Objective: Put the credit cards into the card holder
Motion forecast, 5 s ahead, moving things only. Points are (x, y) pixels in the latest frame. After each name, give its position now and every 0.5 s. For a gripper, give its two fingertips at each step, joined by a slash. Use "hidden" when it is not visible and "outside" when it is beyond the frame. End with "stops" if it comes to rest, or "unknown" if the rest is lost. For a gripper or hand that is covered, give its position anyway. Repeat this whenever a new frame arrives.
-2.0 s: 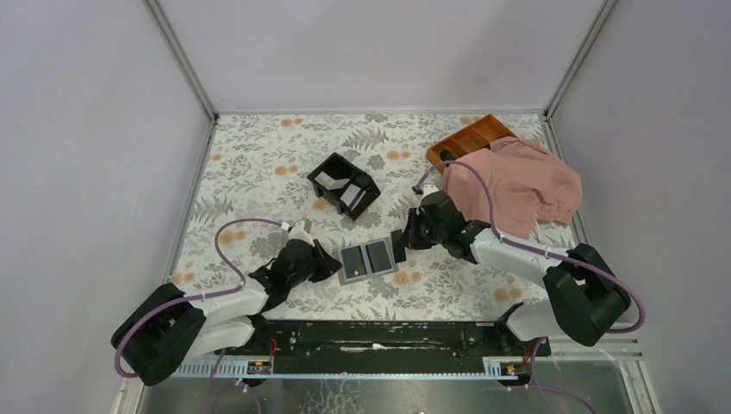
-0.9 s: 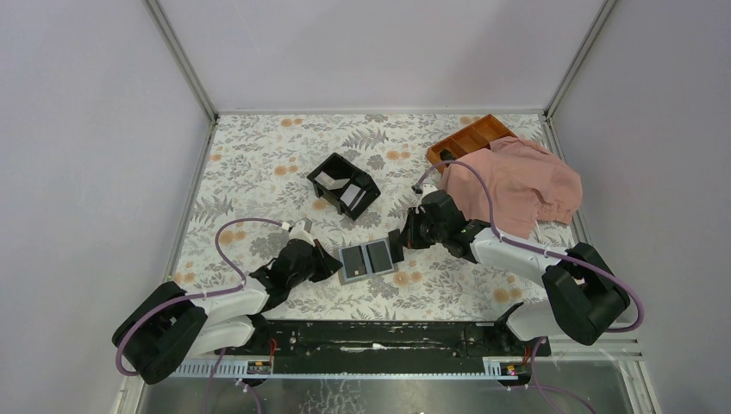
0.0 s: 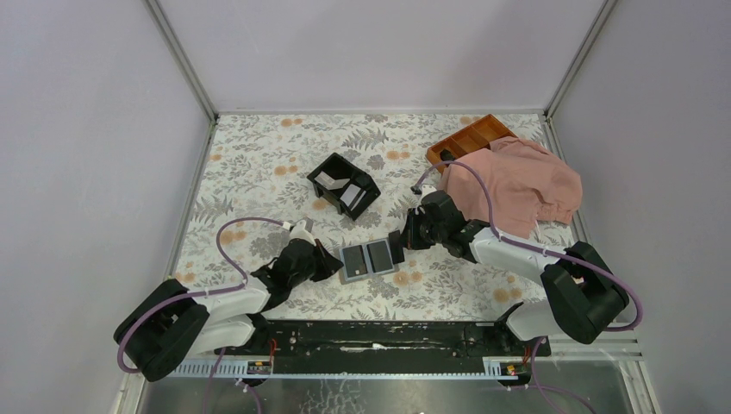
black credit card: (396, 247) (396, 248) (395, 248) (394, 247) (390, 243) (381, 245) (366, 251) (363, 254) stops
robot's right gripper: (398, 241)/(398, 241) (399, 242)/(399, 242) (397, 242)/(397, 242) (396, 241)/(396, 241) (394, 237)/(394, 237) (386, 236)/(386, 236) (367, 246)/(367, 246) (365, 249)/(365, 249) stops

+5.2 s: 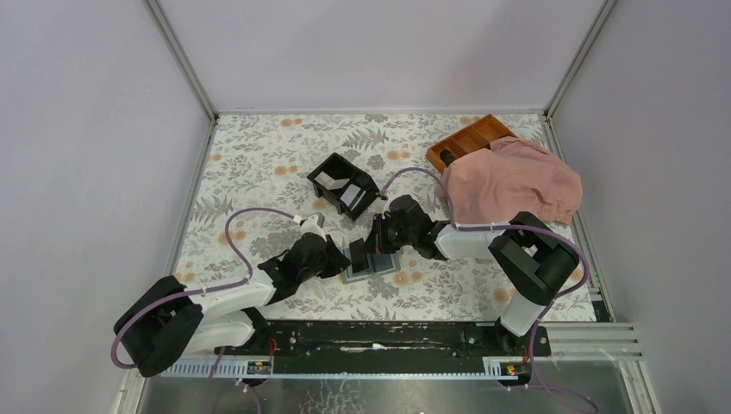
black credit card: (359, 255) (359, 252) (361, 248) (376, 248) (377, 252) (378, 256) (379, 261) (377, 261) (378, 262) (375, 263) (372, 263)
robot's right gripper: (361, 249)/(361, 249) (362, 249)/(362, 249) (363, 242)/(363, 242) (378, 242)/(378, 242) (382, 245)/(382, 245) (381, 249)/(381, 249) (384, 255)/(384, 255) (382, 254)/(382, 254) (382, 255)/(382, 255) (379, 258)/(379, 258) (377, 259)/(377, 259)

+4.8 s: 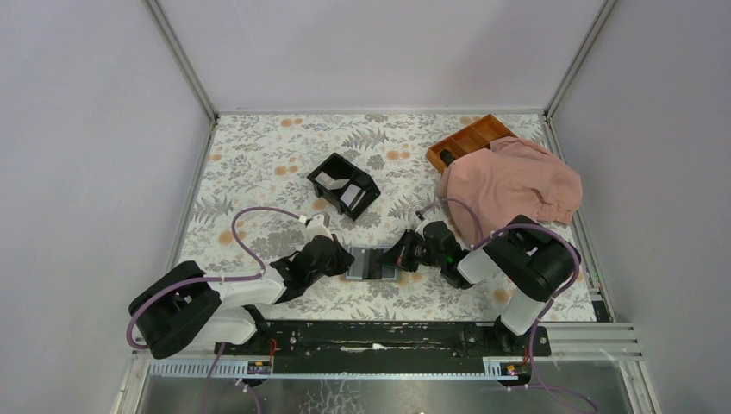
robot's left gripper: (353, 257)/(353, 257) (348, 259)/(351, 259) (336, 259)/(342, 258) (336, 261)/(337, 260) (340, 259)/(340, 259) (340, 258)/(340, 258) stops

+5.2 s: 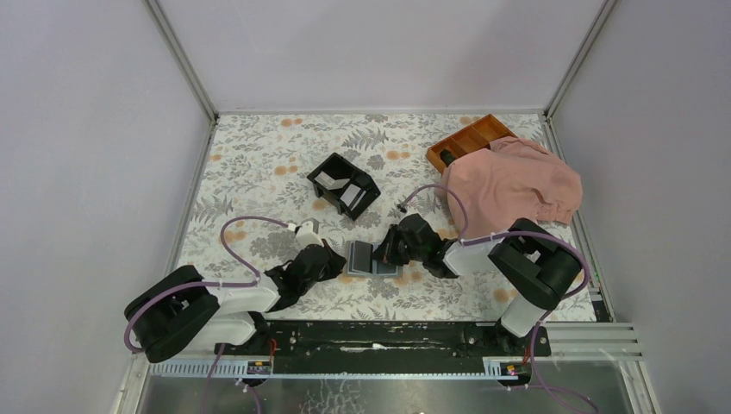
black credit card: (378, 255) (385, 260) (388, 263) stops
robot's left gripper: (346, 260)/(346, 260) (346, 260)/(346, 260) (346, 260)/(346, 260) (346, 261)/(346, 261) (342, 264)/(342, 264) (339, 263)/(339, 263) (352, 260)/(352, 260) (353, 261)/(353, 261) (346, 261)/(347, 261) (346, 263)/(357, 261) (352, 263)/(363, 263)
robot's right gripper: (372, 256)/(372, 256) (369, 247)/(376, 247) (396, 252)/(408, 251) (402, 258)/(414, 257) (410, 257)/(413, 257) stops

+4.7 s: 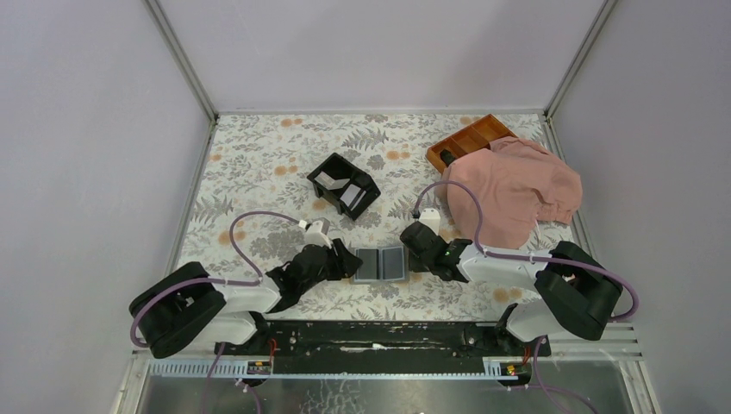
robot's left gripper: (351, 261)/(362, 261) (354, 260)/(364, 259) (359, 263)/(369, 262) (373, 255)/(381, 255) (385, 258)/(393, 258) (387, 266)/(394, 265) (391, 270)/(391, 270) stops

